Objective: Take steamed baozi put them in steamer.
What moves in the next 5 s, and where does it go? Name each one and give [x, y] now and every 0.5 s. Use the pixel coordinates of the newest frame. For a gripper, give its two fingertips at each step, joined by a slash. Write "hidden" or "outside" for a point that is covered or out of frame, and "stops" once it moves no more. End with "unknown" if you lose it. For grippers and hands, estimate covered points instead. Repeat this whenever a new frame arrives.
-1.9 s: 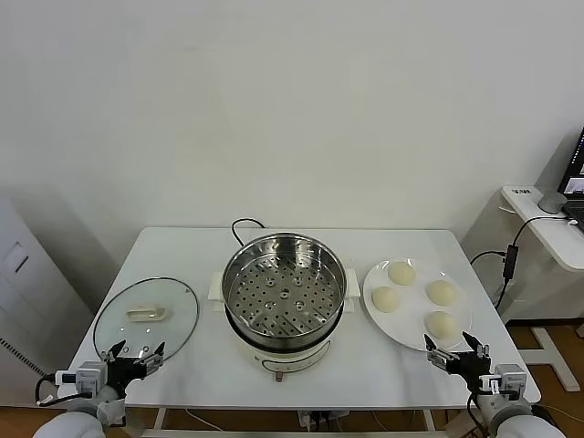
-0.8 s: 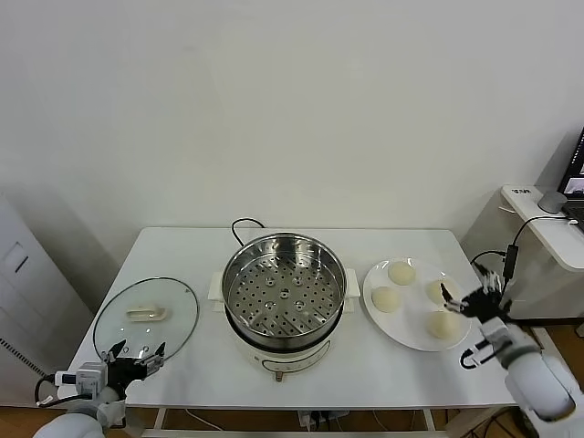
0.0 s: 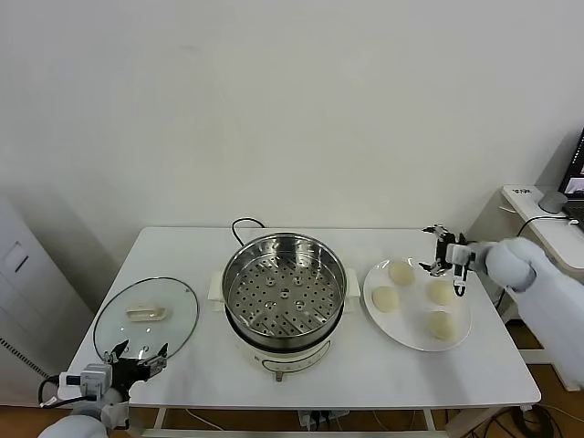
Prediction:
white baozi: [401, 273] [401, 273] [401, 273] [400, 273] [400, 269] [388, 238] [342, 216] [300, 235] [288, 253] [285, 267] [287, 268]
robot's left gripper: [142, 341]/[180, 344] [145, 340]/[181, 342] [147, 337]/[184, 341] [149, 338]/[186, 342] [151, 338]/[187, 342] [153, 341]/[190, 345] [155, 343]/[192, 348] [157, 344]/[194, 350] [160, 345]/[196, 351] stops
robot's right gripper: [428, 238]/[426, 269] [421, 248]/[425, 276] [413, 258]/[417, 285] [408, 265]/[411, 288] [408, 267]/[410, 281] [386, 222]/[390, 238] [327, 211]/[339, 226] [289, 242]/[307, 250] [283, 264]/[301, 266] [284, 274]/[301, 275] [279, 270]/[311, 274]

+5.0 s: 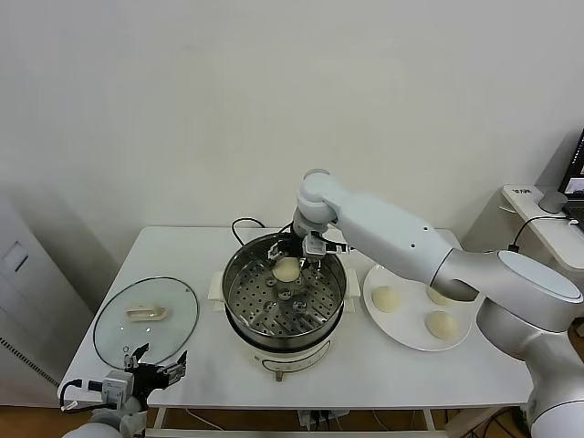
white baozi: [386, 298] [386, 298] [386, 298] [386, 298] [386, 298] [386, 298] [387, 293] [389, 285] [386, 265] [342, 247] [295, 250]
robot's right gripper: [279, 270]/[311, 274] [307, 244]/[340, 256] [364, 237]/[390, 262] [386, 256]/[403, 284] [393, 275]/[405, 302] [390, 284]/[400, 311] [388, 292]/[394, 310] [393, 290]/[398, 304] [387, 250]/[392, 266] [338, 230]/[341, 248] [290, 244]/[291, 262]

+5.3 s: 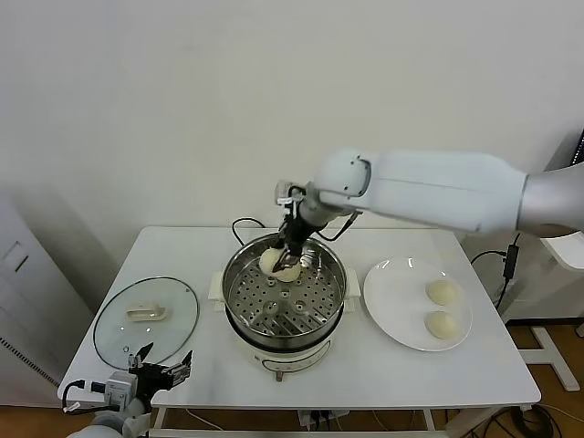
white baozi: [274, 262] [263, 284] [257, 291] stops
white baozi: [441, 324] [441, 324] [441, 324] [441, 324] [441, 324] [441, 324] [441, 324] [441, 324] [442, 323] [435, 309] [391, 260]
robot's right gripper: [277, 260]/[277, 278] [268, 279]/[267, 296] [265, 277]/[263, 304] [312, 243]/[313, 275] [401, 246]/[408, 277] [433, 273]/[445, 304] [438, 295]/[452, 324] [438, 306]/[453, 335] [441, 318]/[450, 335] [437, 300]/[445, 315] [373, 239]/[385, 254]

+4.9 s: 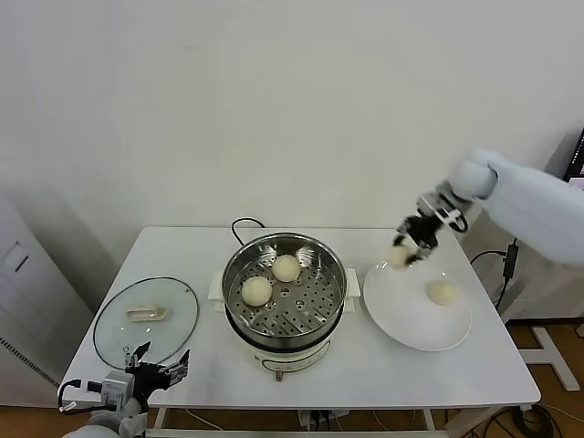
white baozi: [400, 256] [358, 274] [316, 291] [282, 308] [282, 319] stops
robot's right gripper: [389, 246]/[400, 261] [314, 245]/[330, 257] [281, 290]/[301, 295] [278, 315]/[298, 316] [274, 326]/[302, 326] [279, 290]/[316, 295] [365, 233]/[394, 255] [426, 240]/[449, 266] [440, 265]/[458, 291] [444, 277]/[460, 304] [444, 284]/[454, 306]

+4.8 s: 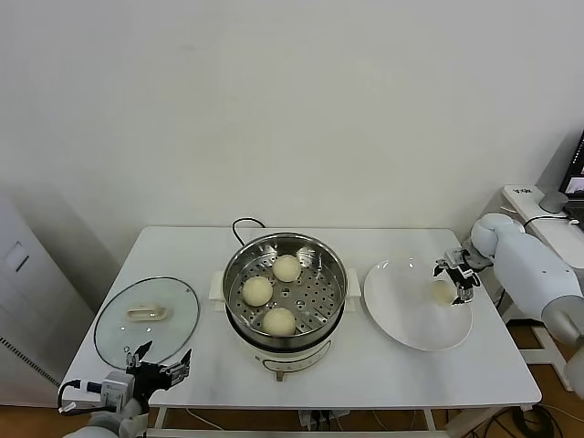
white baozi: [442, 292] [443, 291] [442, 265] [398, 260] [355, 256] [323, 261] [314, 279] [315, 289] stops
robot's left gripper: [166, 342]/[203, 349] [166, 343]/[203, 350] [164, 345]/[202, 351] [168, 345]/[205, 352] [169, 345]/[206, 352] [168, 344]/[205, 351] [167, 345]/[205, 352] [166, 345]/[204, 352] [164, 342]/[202, 348] [163, 338]/[201, 343] [161, 332]/[199, 338]
robot's right gripper: [443, 281]/[457, 307] [447, 289]/[453, 304] [444, 259]/[450, 274] [410, 228]/[415, 245] [356, 238]/[358, 255] [329, 257]/[330, 275] [324, 276]/[325, 295] [323, 270]/[322, 301] [322, 226]/[313, 255] [360, 180]/[338, 200] [424, 208]/[395, 216]

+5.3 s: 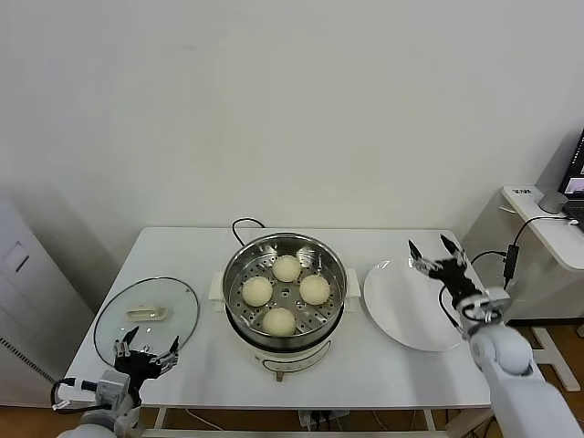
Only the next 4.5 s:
glass lid with cream handle: [146, 323] [146, 323] [146, 323] [146, 323] [146, 323] [146, 322] [139, 313] [126, 286] [141, 266] [178, 267]
robot's left gripper: [153, 328]/[191, 337] [133, 313]/[167, 329] [135, 303]/[153, 323] [143, 305]/[150, 325] [149, 294]/[155, 314] [154, 286]/[160, 303] [152, 288]/[154, 293] [135, 260]/[136, 262] [147, 235]/[148, 237] [188, 236]/[188, 238]
robot's right gripper: [450, 245]/[420, 248] [458, 286]/[427, 287] [456, 299]/[425, 299] [453, 305]/[422, 305] [451, 308]/[420, 309] [454, 309]/[423, 309] [450, 310]/[419, 311] [449, 307]/[418, 308] [449, 302]/[419, 304] [449, 300]/[418, 301]

